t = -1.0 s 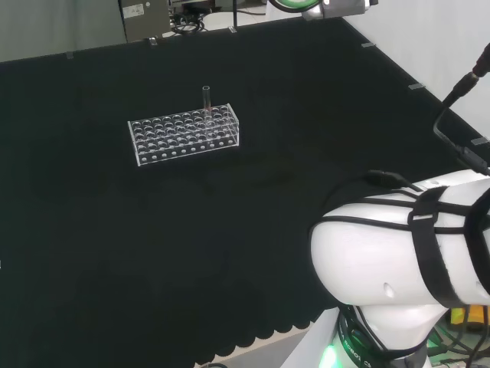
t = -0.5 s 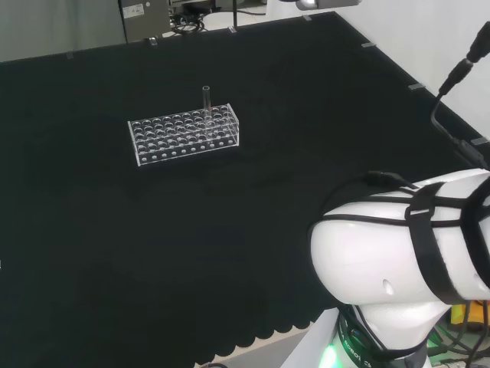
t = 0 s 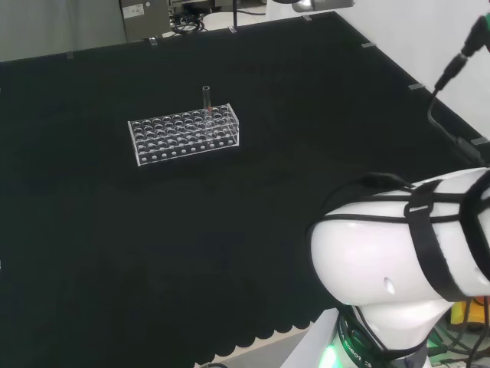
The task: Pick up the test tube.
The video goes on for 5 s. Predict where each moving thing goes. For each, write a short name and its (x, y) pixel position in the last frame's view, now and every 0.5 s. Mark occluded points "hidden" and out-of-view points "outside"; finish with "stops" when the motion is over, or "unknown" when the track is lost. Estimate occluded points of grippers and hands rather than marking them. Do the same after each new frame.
robot's hand: outside outside (211, 3) (207, 24) (209, 51) (208, 68) (204, 82) (203, 93) (205, 99) (204, 102) (202, 104)

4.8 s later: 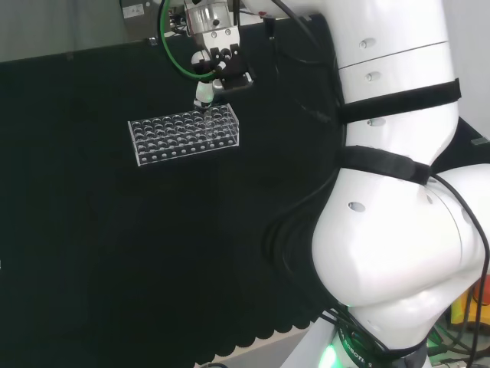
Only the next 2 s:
clear glass test tube: (207, 113) (207, 114) (207, 111) (207, 100) (207, 90)
robot's hand: (202, 102) (194, 106) (201, 101) (204, 93) (204, 76)

